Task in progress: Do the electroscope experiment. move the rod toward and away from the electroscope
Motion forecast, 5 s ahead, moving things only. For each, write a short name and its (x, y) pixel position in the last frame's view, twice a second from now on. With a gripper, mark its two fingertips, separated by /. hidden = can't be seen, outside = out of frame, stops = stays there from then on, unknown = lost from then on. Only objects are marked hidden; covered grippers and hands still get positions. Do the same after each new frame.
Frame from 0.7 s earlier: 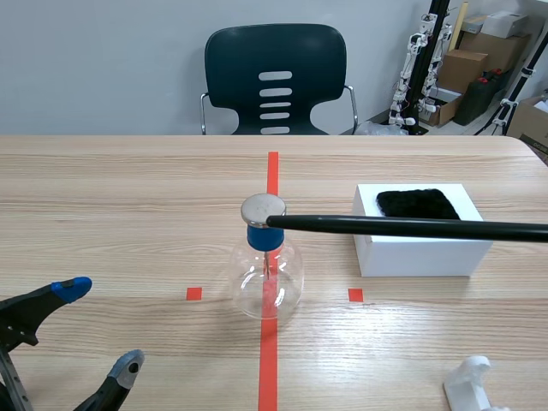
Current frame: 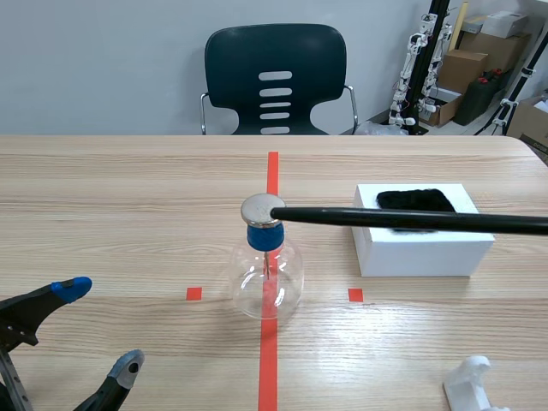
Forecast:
black rubber rod: (430, 221) (466, 145) (430, 43) (417, 54) (410, 95) (400, 111) (400, 96) (450, 45) (470, 92) (479, 164) (479, 168)
robot's right gripper: outside outside outside outside (499, 66)/(498, 53) (481, 86)/(479, 74) (478, 80)/(476, 68) outside outside outside outside

